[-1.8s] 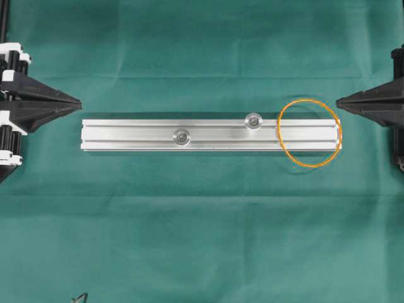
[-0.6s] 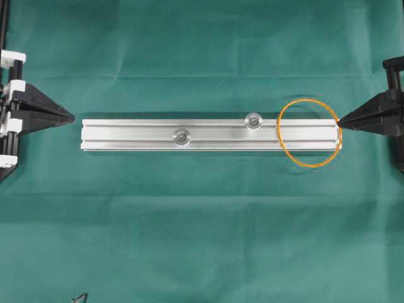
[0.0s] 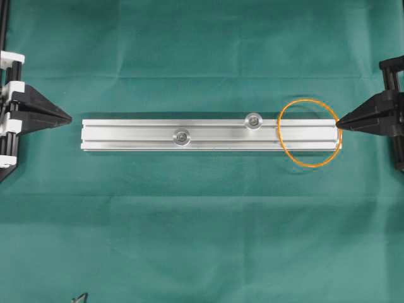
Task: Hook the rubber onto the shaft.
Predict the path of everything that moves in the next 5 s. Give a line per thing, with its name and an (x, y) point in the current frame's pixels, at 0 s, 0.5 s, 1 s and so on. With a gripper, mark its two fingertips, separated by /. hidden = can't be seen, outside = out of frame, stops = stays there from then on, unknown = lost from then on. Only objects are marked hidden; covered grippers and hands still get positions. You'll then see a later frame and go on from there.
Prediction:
robot's right gripper: (341, 129)/(341, 128) (363, 132)/(363, 131) (385, 131)/(385, 129) (385, 131)/(385, 130) (384, 154)/(386, 110) (384, 154)/(386, 110) (383, 154)/(385, 109) (359, 153)/(362, 109) (335, 153)/(338, 109) (335, 153)/(338, 109) (327, 162)/(329, 119)

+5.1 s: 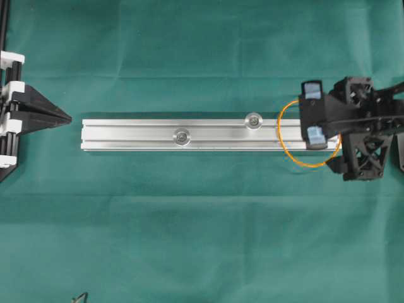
orange rubber ring: (309, 133) (309, 133) (309, 133) (309, 133) (309, 134) (307, 135) (309, 135) (314, 135) (320, 128) (322, 125) (320, 125)
robot's right gripper: (325, 166)/(327, 123) (315, 185)/(314, 144) (313, 191)/(312, 151) (311, 193)/(310, 154) (311, 186)/(310, 161) (312, 173)/(311, 171) (314, 173)/(314, 171) (321, 169)/(321, 166) (333, 156)/(333, 153) stops

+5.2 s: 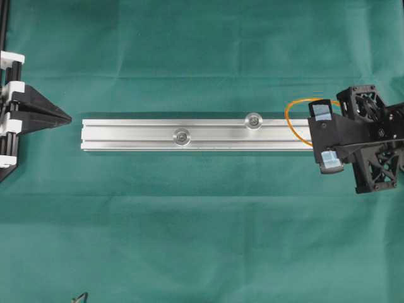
orange rubber ring: (319, 124) (294, 123) (269, 124) (255, 124) (254, 125) (254, 127) (253, 129) (252, 134) (254, 142) (257, 149) (258, 152)
robot's right gripper: (332, 151)/(332, 148) (306, 150)/(306, 147) (278, 152)/(278, 149) (265, 152)/(265, 149) (264, 152)/(264, 149) (262, 153)/(262, 150) (262, 154)/(262, 151) (261, 161)/(260, 158) (261, 173)/(260, 170) (260, 187)/(259, 184) (261, 194)/(261, 191)

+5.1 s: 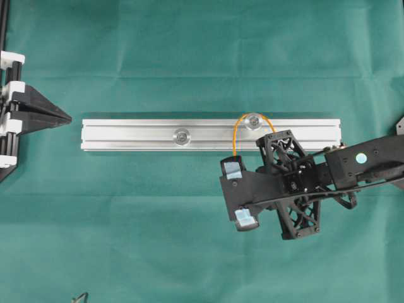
orange rubber ring: (258, 152) (252, 152) (251, 152) (251, 152) (241, 149) (231, 143) (225, 137) (218, 134) (215, 131) hidden hidden
robot's right gripper: (260, 194)/(260, 191) (247, 198)/(248, 195) (242, 194)/(244, 192) (241, 194)/(244, 193) (220, 189)/(222, 187) (199, 175)/(202, 173) (191, 161)/(194, 161) (176, 156)/(179, 156) (174, 151)/(176, 151) (167, 147)/(169, 147) (164, 144)/(166, 143)

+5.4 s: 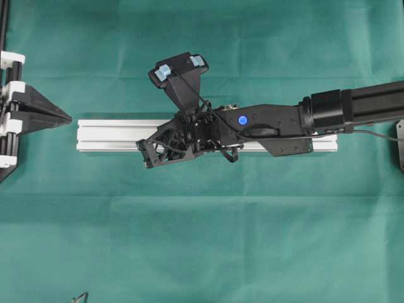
robot's right gripper: (159, 143)/(161, 143) (158, 143)/(160, 143) (158, 145)/(160, 145) (156, 146)/(158, 146) (156, 146)/(158, 146) (155, 149)/(157, 148) (156, 150)/(159, 149) (160, 153)/(162, 152) (164, 158)/(167, 158) (175, 164)/(177, 163) (181, 164)/(183, 163)

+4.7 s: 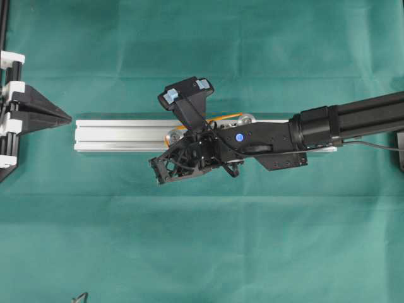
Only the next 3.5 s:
robot's right gripper: (175, 164)/(178, 163) (186, 164)/(188, 163) (193, 162)/(195, 162) (194, 161)/(196, 160) (181, 166)/(210, 155) (181, 163)/(210, 151) (182, 148)/(213, 134) (192, 133)/(223, 117)

